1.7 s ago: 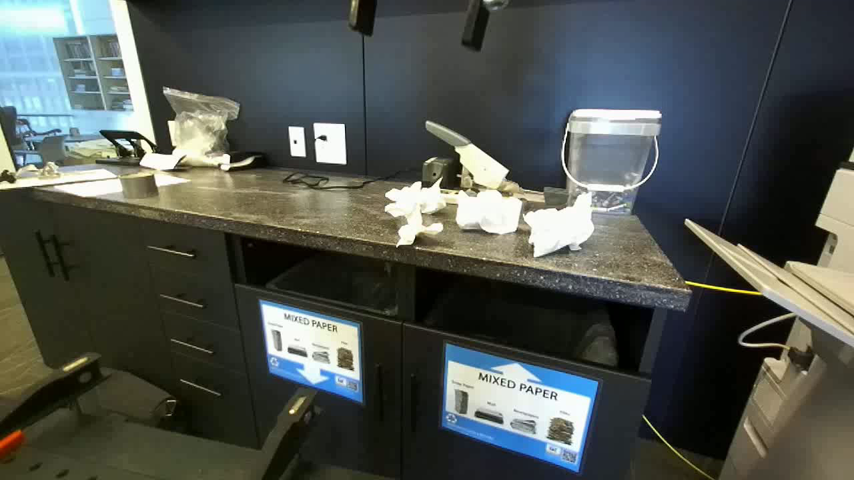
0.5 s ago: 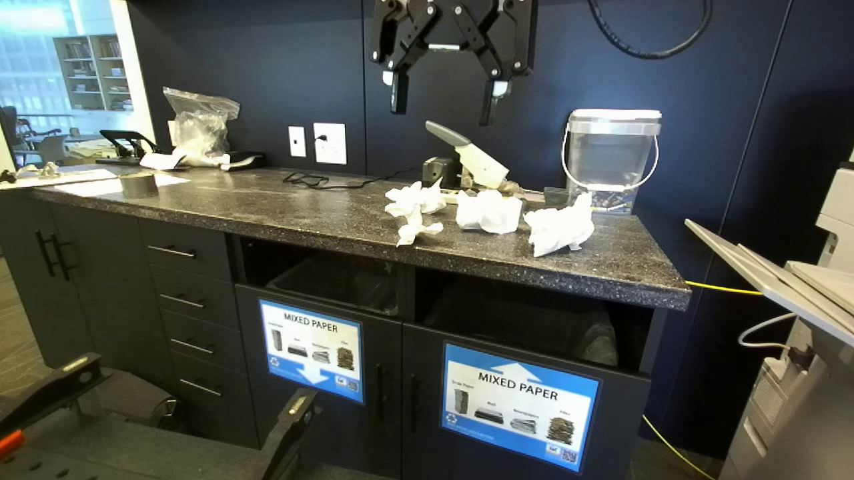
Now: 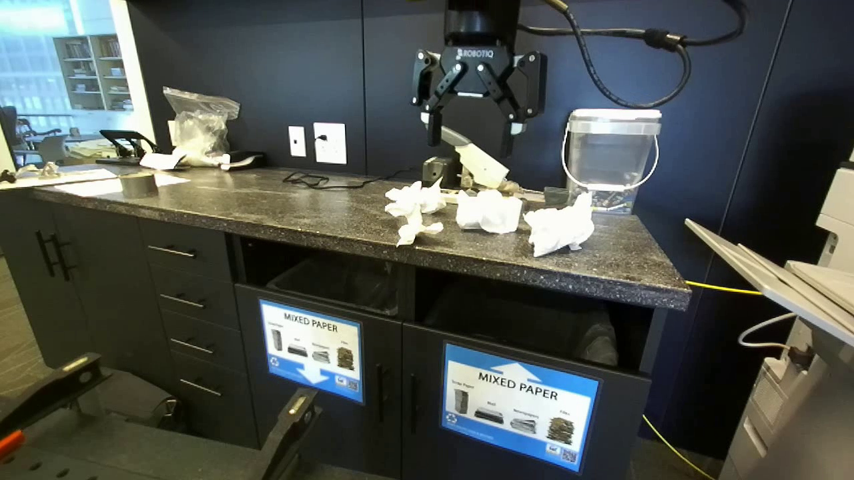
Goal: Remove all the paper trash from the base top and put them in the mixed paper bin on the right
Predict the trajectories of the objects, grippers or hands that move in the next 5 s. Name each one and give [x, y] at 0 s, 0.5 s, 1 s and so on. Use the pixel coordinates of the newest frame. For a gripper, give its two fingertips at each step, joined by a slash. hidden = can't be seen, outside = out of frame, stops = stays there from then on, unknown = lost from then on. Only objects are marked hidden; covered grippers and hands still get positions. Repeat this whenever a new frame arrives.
large crumpled white paper: [559, 227] [559, 227] [559, 227] [559, 227] [559, 227] [558, 227] [555, 228] [548, 230] [530, 231] [508, 237] [487, 249]
gripper: [507, 155]/[440, 146] [533, 179]/[477, 172] [556, 194]/[507, 188] [571, 213]/[526, 203] [574, 225]/[533, 213] [576, 241]/[536, 228] [569, 245]/[544, 237] [555, 249]/[546, 247] [533, 250]/[526, 249] [512, 257]/[505, 256] [498, 267]/[490, 266]

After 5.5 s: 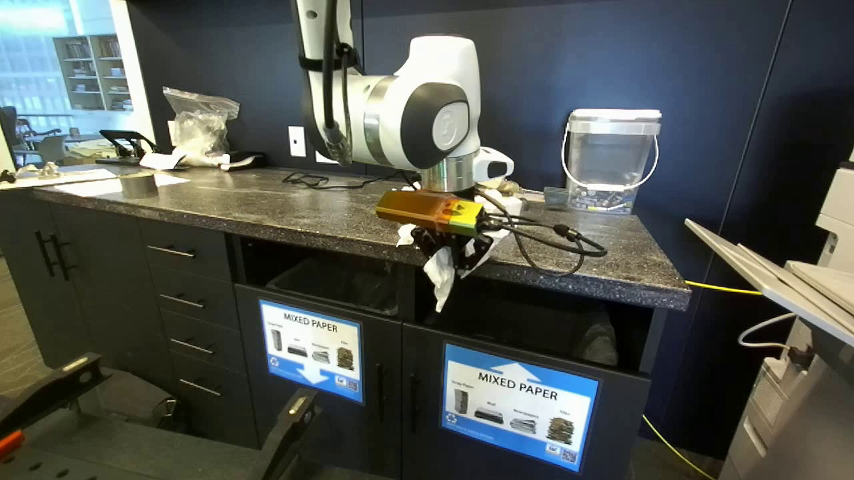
large crumpled white paper: [452, 265] [429, 285] [426, 307] [431, 308] [437, 310] [444, 311] [450, 314] [455, 313] [458, 309] [460, 304] hidden
gripper: [456, 283]/[449, 281] [438, 298]/[430, 296] [431, 313]/[423, 312] [444, 322]/[437, 322] [449, 322]/[442, 322] [459, 321]/[452, 321] [468, 321]/[462, 321] [469, 320]/[463, 319] [472, 305]/[467, 305] [470, 308]/[465, 308] [476, 308]/[458, 307]

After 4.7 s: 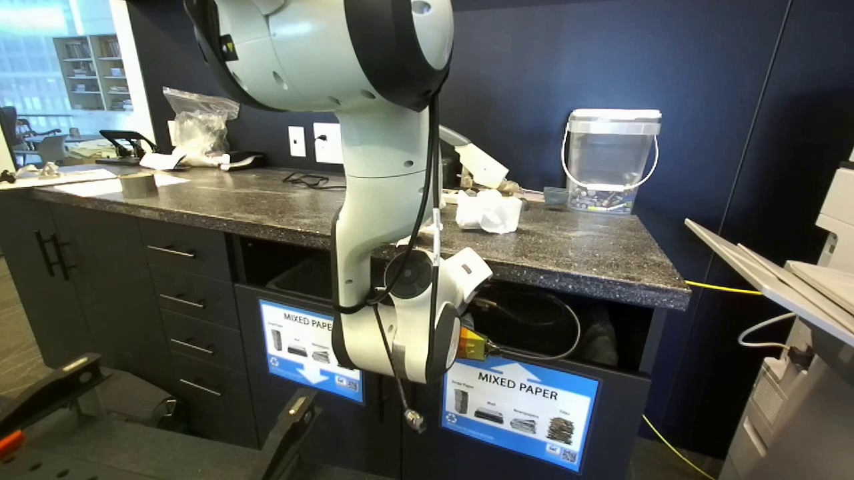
gripper: [470, 308]/[464, 308] [480, 308]/[454, 307] [485, 307]/[446, 305] [488, 307]/[447, 307] [477, 305]/[432, 307] [449, 271]/[401, 278] [432, 206]/[384, 214] [413, 178]/[368, 183] [408, 184]/[367, 190] [412, 196]/[376, 206] [420, 202]/[386, 216]

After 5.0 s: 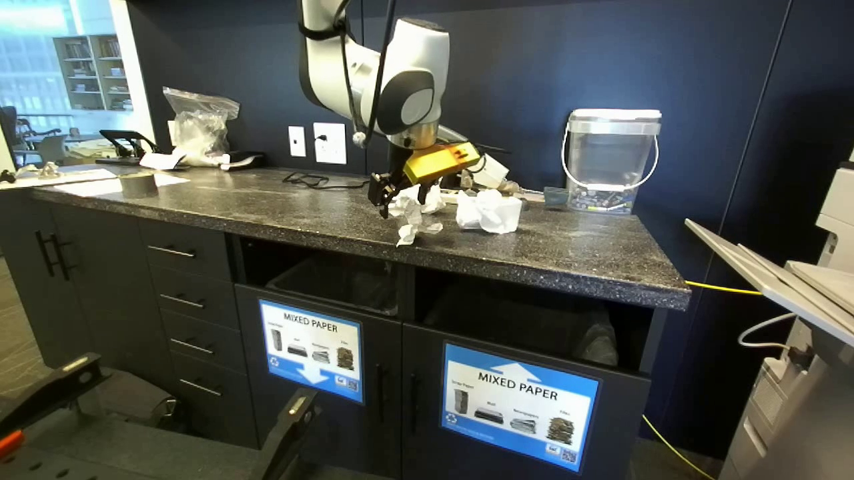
twisted white paper scrap: [414, 224] [415, 224] [416, 224] [414, 227] [421, 234] [430, 242] [422, 275] [414, 320] [420, 351] [435, 338] [449, 334]
gripper: [420, 202]/[386, 216] [424, 206]/[392, 221] [421, 215]/[401, 225] [416, 228]/[412, 230] [423, 235]/[419, 237] [438, 245]/[434, 247] [436, 278]/[431, 279] [434, 315]/[428, 316] [446, 341]/[440, 340] [465, 325]/[460, 324] [479, 325]/[474, 324]

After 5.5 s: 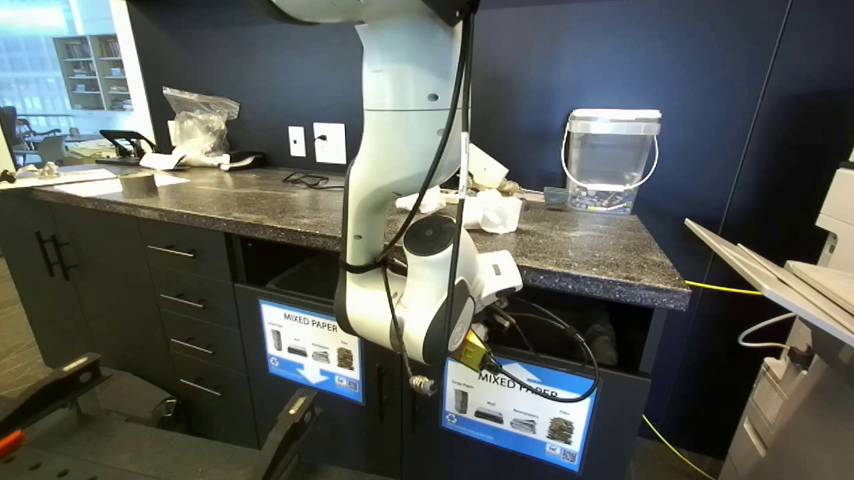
gripper: [490, 327]/[485, 325] [484, 319]/[480, 316] [477, 318]/[474, 315] [483, 321]/[479, 318] [491, 328]/[469, 315] [495, 327]/[460, 311] [483, 318]/[444, 310] [452, 302]/[408, 300] [439, 256]/[389, 261] [434, 193]/[386, 198] [431, 173]/[387, 176]

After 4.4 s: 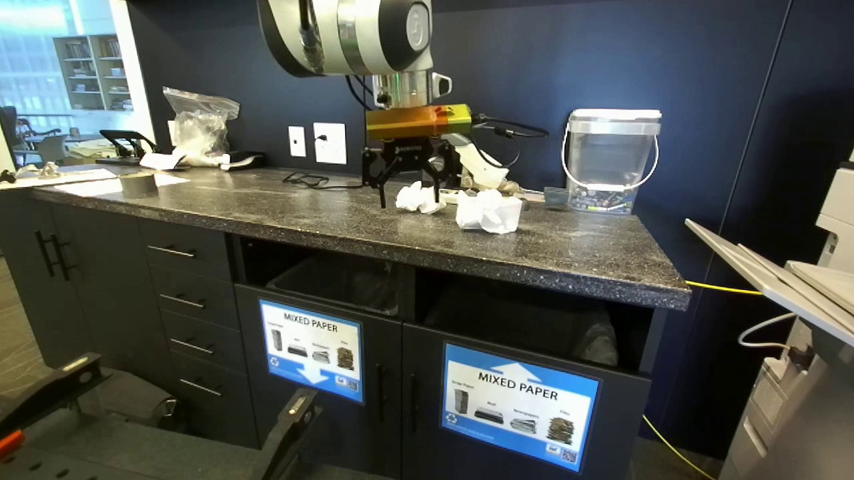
gripper: [435, 200]/[387, 206] [431, 175]/[386, 178] [430, 172]/[390, 174] [426, 183]/[390, 183] [439, 186]/[404, 187] [437, 186]/[402, 188] [434, 191]/[400, 193] [431, 196]/[397, 198] [422, 201]/[403, 203] [413, 203]/[410, 204] [415, 207]/[413, 208]

